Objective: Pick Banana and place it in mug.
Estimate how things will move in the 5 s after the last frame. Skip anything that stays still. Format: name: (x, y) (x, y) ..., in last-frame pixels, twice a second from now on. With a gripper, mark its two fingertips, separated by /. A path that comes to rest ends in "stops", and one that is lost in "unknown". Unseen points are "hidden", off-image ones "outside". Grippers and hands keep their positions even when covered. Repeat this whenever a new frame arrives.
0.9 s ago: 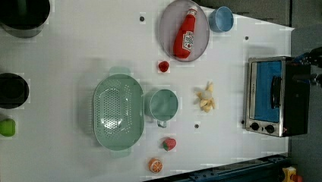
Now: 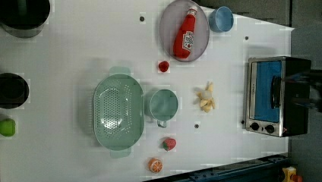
peeled yellow toy banana: (206, 99) (206, 99) (206, 100) (206, 102) (211, 100) (224, 98) (241, 102) (218, 113) (193, 118) (179, 112) (165, 106)
black robot gripper: (283, 79)/(292, 101) (236, 91)/(236, 101) (206, 97)/(202, 100) (202, 95)/(199, 97) (206, 93)/(205, 95) (220, 91)/(219, 93) (236, 93)/(235, 95) (214, 103)/(213, 105) (192, 109)/(191, 112) (185, 106)/(182, 109) (177, 103)/(174, 106)

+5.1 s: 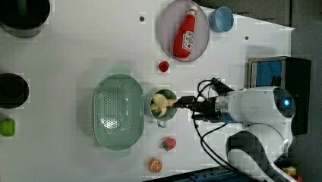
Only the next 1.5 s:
black robot gripper: (176, 102)/(172, 106) (210, 90)/(207, 94) (252, 88)/(249, 92) (293, 85)/(291, 89)

